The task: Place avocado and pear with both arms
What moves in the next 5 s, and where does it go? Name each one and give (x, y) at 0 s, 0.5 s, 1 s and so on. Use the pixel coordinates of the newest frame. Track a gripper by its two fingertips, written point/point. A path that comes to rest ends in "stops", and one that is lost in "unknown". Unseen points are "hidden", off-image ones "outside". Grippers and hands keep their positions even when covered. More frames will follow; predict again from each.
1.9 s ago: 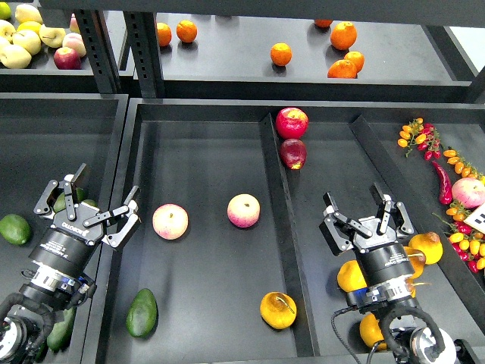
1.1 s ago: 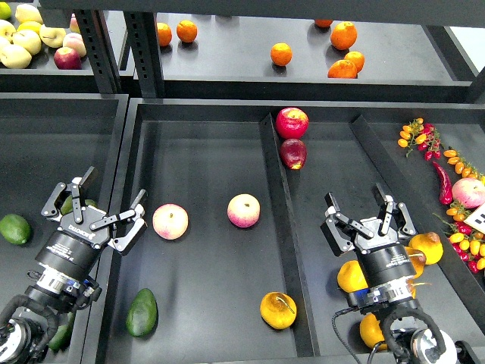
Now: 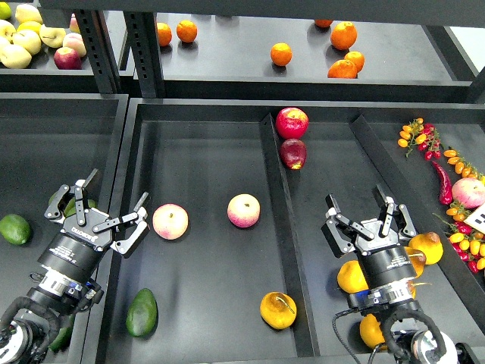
green avocado: (142, 312) (142, 312) (142, 312) (142, 312) (142, 312) (142, 312) (142, 312) (142, 312) (142, 312) (139, 318) (138, 323)
left gripper: (96, 170)/(147, 193) (142, 157)/(173, 205) (168, 210)/(163, 248) (191, 256)/(154, 285) (190, 264)/(151, 289) (186, 285)/(144, 299) (182, 305)/(136, 308) (177, 310)/(130, 310) (175, 307)/(129, 308) (169, 313)/(124, 314) (165, 320)/(121, 319)
right gripper: (330, 195)/(378, 186) (328, 196)/(376, 187) (330, 182)/(379, 172) (332, 169)/(382, 158) (335, 164)/(385, 154) (343, 151)/(394, 142) (351, 139)/(402, 130) (353, 136)/(404, 128) (353, 136)/(405, 128) (356, 135)/(408, 128) (356, 135)/(408, 128)

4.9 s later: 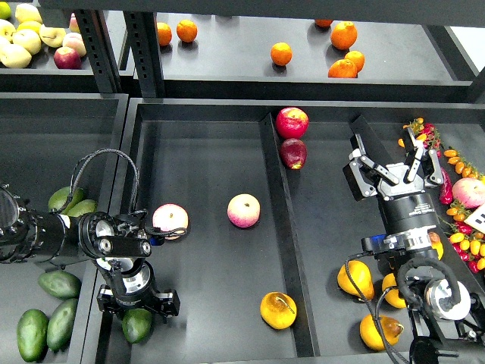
green avocado: (137, 322) (142, 324) (154, 322) (147, 283) (101, 257) (44, 259) (36, 271) (43, 271) (40, 273) (37, 275) (35, 271)
left gripper: (165, 320)/(120, 318) (161, 322)/(124, 320) (166, 316)/(140, 321) (159, 278)/(132, 282) (113, 252)/(85, 258) (58, 253)/(27, 261) (50, 265)/(19, 274) (57, 265)/(25, 274) (55, 267)/(23, 275) (52, 268)/(20, 277) (62, 254)/(23, 265)
right gripper: (356, 135)/(408, 128) (356, 135)/(408, 128) (356, 135)/(408, 128) (346, 133)/(398, 124) (318, 124)/(369, 110) (293, 114)/(344, 95) (294, 111)/(345, 93) stops

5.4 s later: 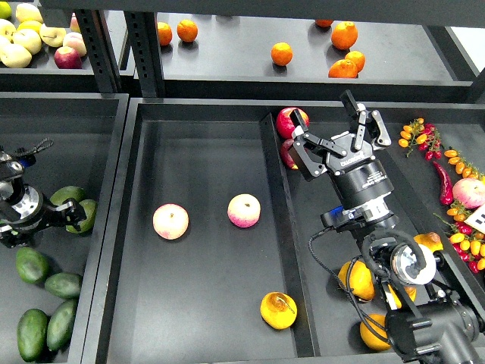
left gripper: (79, 228)/(29, 244) (99, 172)/(61, 207) (93, 135)/(95, 177) (79, 123)/(111, 164) (67, 148)/(111, 176) (54, 171)/(104, 189) (56, 171)/(106, 190) (59, 171)/(109, 190) stops
right gripper: (295, 110)/(346, 92) (280, 124)/(330, 104) (271, 164)/(316, 137) (276, 212)/(312, 176) (304, 267)/(325, 221) (333, 310)/(339, 258) (314, 329)/(318, 277) (295, 340)/(299, 290) (283, 334)/(290, 286) (274, 331)/(281, 284) (272, 331)/(277, 287)

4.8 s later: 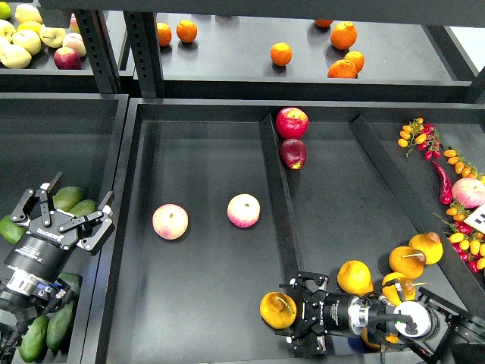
yellow pear: (278, 310) (278, 310) (275, 312) (276, 283) (301, 270) (344, 296) (350, 317) (344, 326) (340, 324) stops
left gripper: (60, 174)/(111, 193) (60, 175)/(111, 194) (58, 177)/(109, 196) (58, 177)/(109, 196) (59, 180)/(110, 199) (59, 182)/(110, 201) (59, 184)/(110, 203) (59, 184)/(110, 203) (59, 184)/(110, 203) (59, 187)/(110, 207) (77, 195)/(125, 217)
right gripper: (274, 332)/(279, 286) (270, 329)/(273, 288) (265, 321)/(267, 297) (267, 291)/(271, 268) (293, 279)/(296, 256) (335, 305)/(340, 282) (342, 326)/(344, 303) (336, 337)/(338, 313) (339, 337)/(342, 310) (337, 294)/(350, 251) (332, 222)/(358, 183)

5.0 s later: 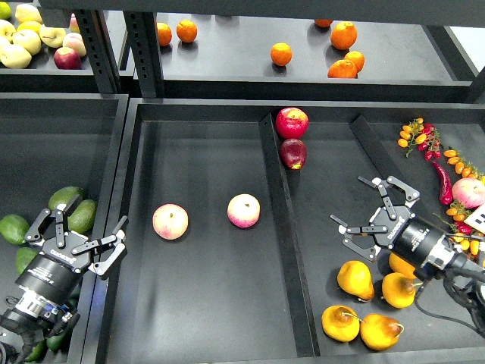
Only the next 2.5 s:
left gripper: (78, 196)/(126, 218) (95, 209)/(140, 231) (91, 192)/(134, 208) (83, 184)/(126, 198) (72, 191)/(118, 205) (69, 193)/(116, 207)
right gripper: (331, 216)/(358, 178) (292, 174)/(329, 145) (296, 173)/(335, 152) (324, 178)/(368, 164) (322, 192)/(370, 177) (321, 196)/(371, 180)

